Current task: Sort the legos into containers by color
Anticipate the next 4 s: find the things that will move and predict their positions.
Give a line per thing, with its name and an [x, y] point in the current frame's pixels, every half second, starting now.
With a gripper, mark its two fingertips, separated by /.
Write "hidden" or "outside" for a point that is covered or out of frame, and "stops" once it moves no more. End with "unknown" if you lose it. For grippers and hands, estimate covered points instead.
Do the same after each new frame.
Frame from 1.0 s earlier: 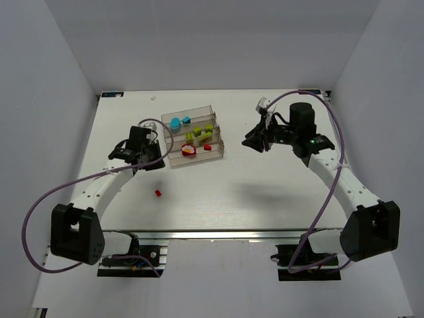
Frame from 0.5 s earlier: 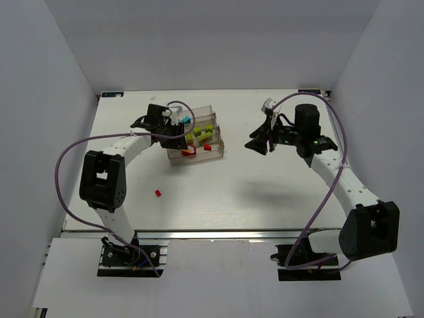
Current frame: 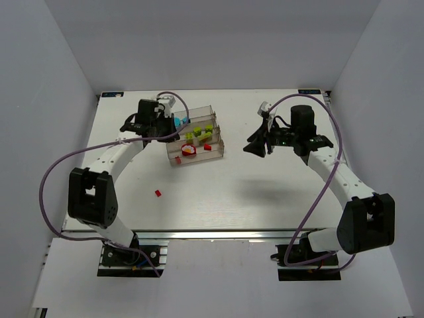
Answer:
small red lego brick: [158, 193] [158, 193] [158, 193] [158, 193] [159, 193] hidden hidden [184, 160] [186, 160]
robot's left gripper: [179, 138]/[179, 138] [146, 177]/[160, 165] [146, 196]/[160, 185] [153, 194]/[162, 188] [157, 192]/[160, 190] [169, 168]/[173, 167] [186, 135]/[189, 137] [183, 134]/[192, 138] [162, 141]/[182, 145]
robot's right gripper: [243, 148]/[247, 140] [247, 142]/[248, 140] [250, 140]/[252, 138] [252, 139]/[253, 137] [253, 139]/[255, 137] [254, 138]/[256, 137] [256, 137]/[258, 136] [259, 136]/[261, 134] [264, 137]/[277, 128]

